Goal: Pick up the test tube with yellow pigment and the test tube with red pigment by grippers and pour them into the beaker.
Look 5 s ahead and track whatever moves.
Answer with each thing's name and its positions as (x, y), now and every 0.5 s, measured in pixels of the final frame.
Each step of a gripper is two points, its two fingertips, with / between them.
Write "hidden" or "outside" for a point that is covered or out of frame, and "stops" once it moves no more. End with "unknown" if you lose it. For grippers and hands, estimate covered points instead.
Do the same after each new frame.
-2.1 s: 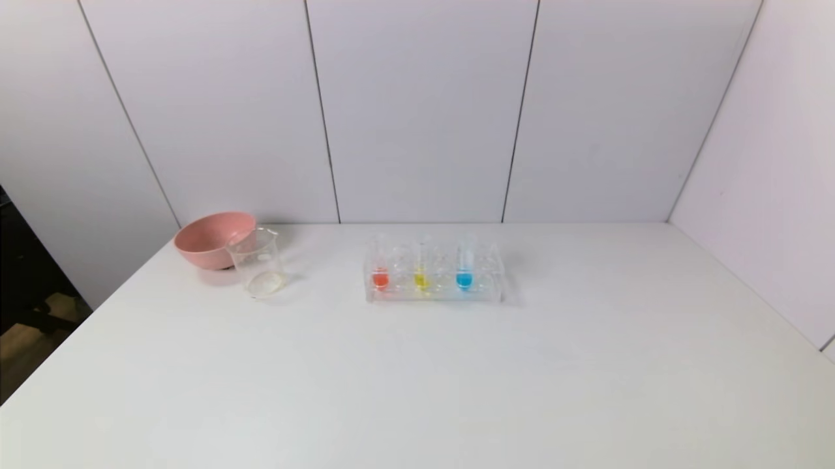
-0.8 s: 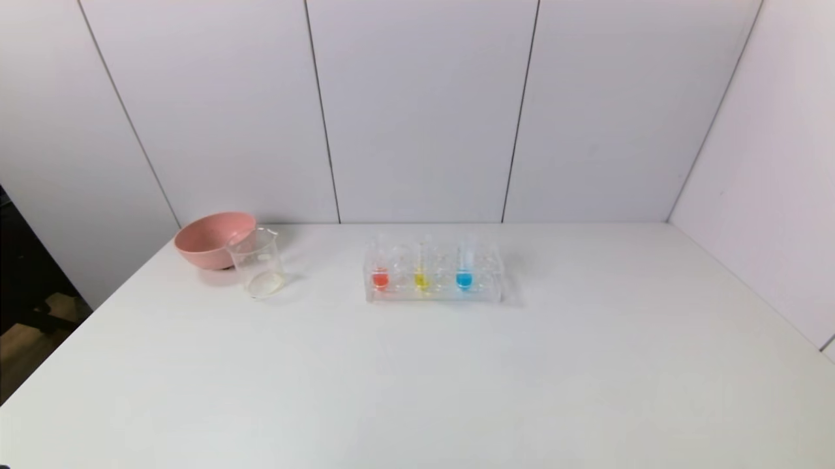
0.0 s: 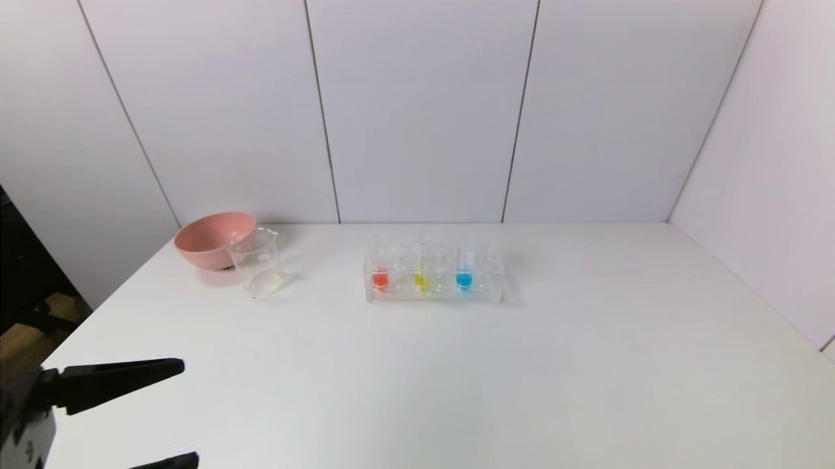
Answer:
test tube with red pigment: (380, 264) (380, 264) (380, 264) hidden hidden hidden hidden hidden hidden (273, 223) (178, 238)
robot's left gripper: (181, 363)/(193, 433) (294, 296)/(353, 313) (324, 264)/(389, 269) (345, 257)/(404, 258) (345, 250)/(400, 249) (354, 251)/(396, 251) (371, 250)/(384, 250) (374, 213)/(388, 214) (367, 204)/(381, 206) (251, 207)/(263, 210) (162, 224)/(171, 229)

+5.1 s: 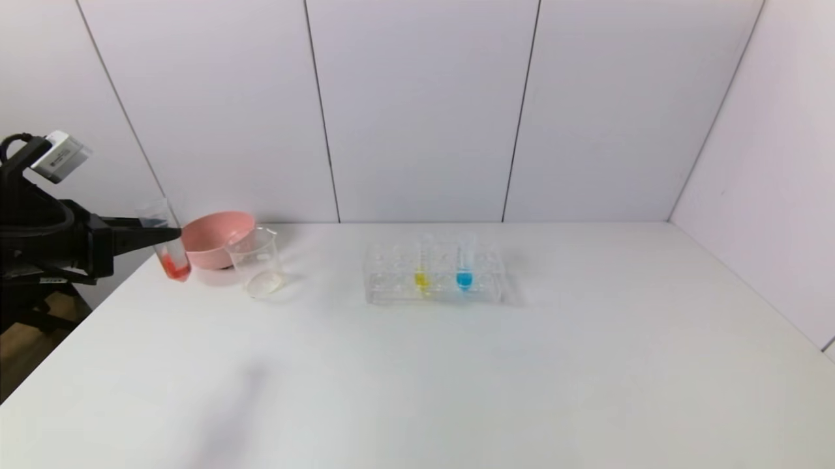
test tube with red pigment: (166, 240) (171, 238) (181, 244) (186, 242) (190, 239) (191, 238) (193, 237) (192, 233) (189, 228) (189, 225) (187, 221)
robot's left gripper: (160, 226)/(169, 230) (168, 218)/(176, 221) (184, 224)/(191, 229) (199, 236)/(205, 243) (199, 225)/(203, 235) (197, 225)/(201, 235) (204, 226)/(207, 237) (201, 220)/(204, 231) (196, 217)/(198, 229) (193, 215)/(194, 228) (198, 210)/(198, 223)

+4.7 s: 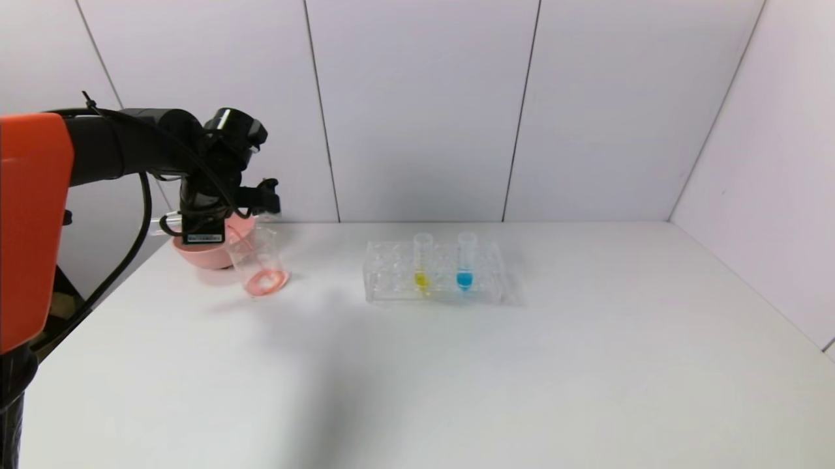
test tube with red pigment: (190, 224) (186, 219) (186, 219) (202, 203) (219, 184) (197, 190) (184, 204) (201, 221) (214, 234) (217, 239) (221, 244)
robot's left gripper: (196, 215)/(197, 227) (199, 209)/(199, 222) (198, 209)/(197, 222) (198, 201)/(202, 213) (219, 166)/(231, 170) (176, 152)/(191, 152) (179, 182)/(193, 179) (199, 195)/(211, 193) (200, 200)/(216, 197) (182, 200)/(230, 191) (187, 190)/(241, 185)

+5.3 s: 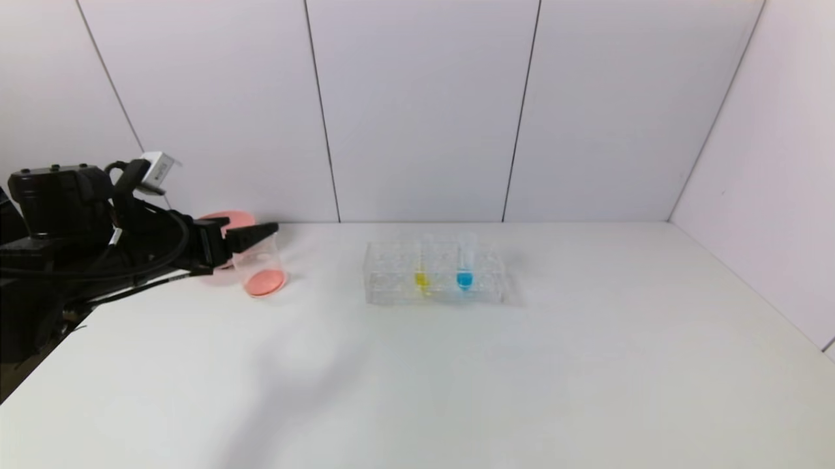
test tube with yellow pigment: (421, 264) (421, 264) (421, 264) hidden hidden hidden hidden hidden hidden hidden (369, 200)
robot's left gripper: (226, 221)/(270, 225) (329, 295)/(372, 335) (369, 288)/(440, 307) (384, 273)/(451, 276) (393, 259)/(452, 262) (398, 248)/(454, 250) (409, 249)/(444, 250) (421, 244)/(433, 244) (422, 200)/(435, 200) (415, 177)/(430, 178) (363, 179)/(378, 182)

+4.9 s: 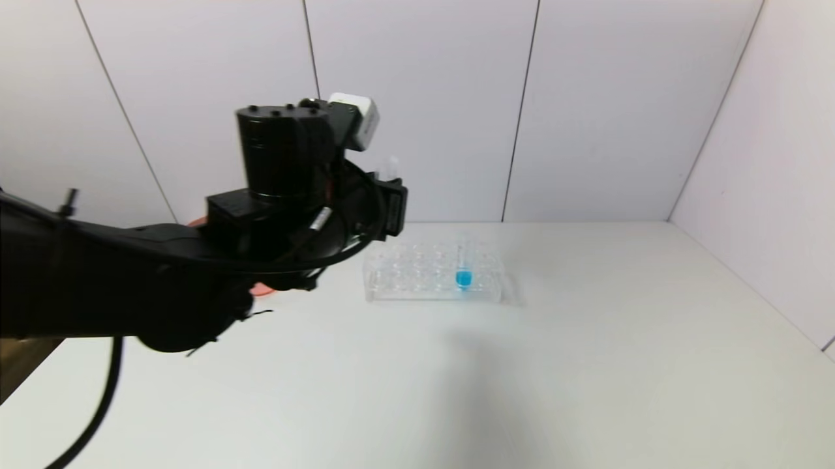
test tube with yellow pigment: (389, 197) (239, 220) (143, 237) (140, 242) (167, 238) (185, 232) (185, 232) (190, 231) (195, 231) stops
robot's left gripper: (379, 177)/(394, 180) (228, 196)/(240, 199) (120, 224)/(129, 228) (128, 220)/(136, 223) (168, 220)/(176, 225) (188, 209)/(195, 214) (197, 212)/(203, 220) (206, 212)/(211, 222) (212, 215)/(215, 226) (218, 223)/(221, 234) (213, 221)/(215, 233)

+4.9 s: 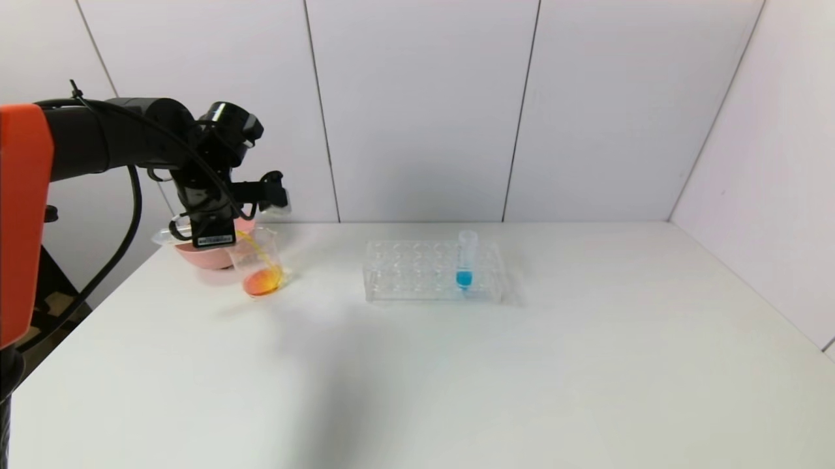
test tube with yellow pigment: (197, 234) (192, 230) (188, 228) (201, 235) (197, 227) (189, 216) (184, 208) (205, 222) (218, 231) stops
robot's left gripper: (215, 222)/(216, 233) (203, 219)/(204, 231) (201, 219)/(201, 231) (212, 215)/(218, 225) (205, 207)/(217, 212) (158, 181)/(173, 181) (171, 180)/(184, 178) (198, 193)/(209, 191) (193, 199)/(223, 194) (174, 181)/(233, 173) (140, 165)/(213, 162)

